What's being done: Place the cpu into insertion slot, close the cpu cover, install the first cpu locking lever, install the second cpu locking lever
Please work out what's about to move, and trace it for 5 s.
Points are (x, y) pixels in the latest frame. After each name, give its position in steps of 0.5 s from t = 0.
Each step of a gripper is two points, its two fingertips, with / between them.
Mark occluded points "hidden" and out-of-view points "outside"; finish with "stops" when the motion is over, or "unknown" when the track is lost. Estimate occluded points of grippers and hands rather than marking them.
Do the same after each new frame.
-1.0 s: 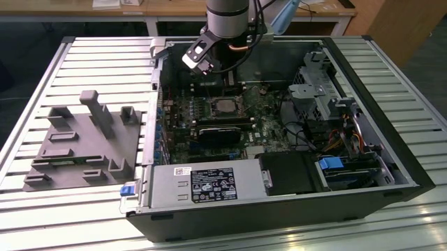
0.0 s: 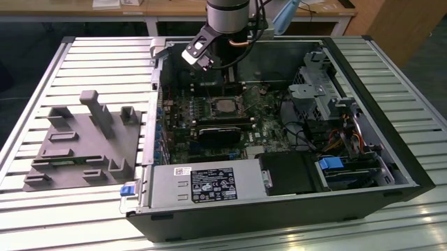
gripper: (229, 96)/(229, 96) (229, 94)/(229, 94) (229, 94)/(229, 94) (231, 94)/(231, 94) (236, 94)/(236, 94) (241, 93)/(241, 93) (246, 93)/(246, 93) (250, 93)/(250, 93) (255, 93)/(255, 93) (260, 92)/(260, 92) (264, 92)/(264, 92)

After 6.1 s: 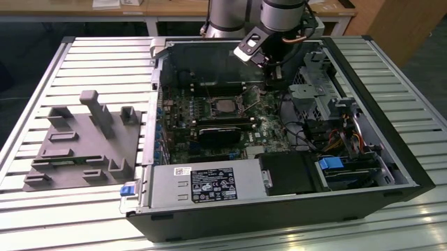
gripper: (266, 93)/(266, 93) (265, 94)/(265, 94) (265, 95)/(265, 95) (265, 96)/(265, 96) (265, 96)/(265, 96) (264, 96)/(264, 95) (264, 96)/(264, 96) (264, 96)/(264, 96) (260, 96)/(260, 96) (257, 96)/(257, 96) (256, 96)/(256, 96)

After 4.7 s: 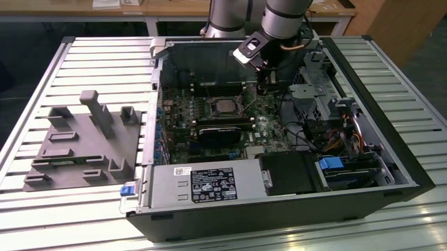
metal cpu locking lever: (248, 106) (246, 103) (243, 102) (240, 100) (237, 101) (236, 101) (234, 102) (233, 102) (231, 104) stops
gripper: (257, 96)/(257, 96) (254, 97)/(254, 97) (249, 97)/(249, 97) (244, 97)/(244, 97) (240, 97)/(240, 97) (238, 97)/(238, 97) (235, 98)/(235, 98) (232, 98)/(232, 98) (231, 100)/(231, 100) (229, 101)/(229, 101) (227, 102)/(227, 102)

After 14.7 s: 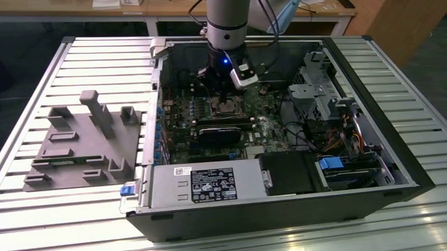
gripper: (223, 103)/(223, 103) (224, 104)/(223, 104) (222, 105)/(222, 105) (219, 106)/(219, 106) (218, 107)/(218, 107) stops

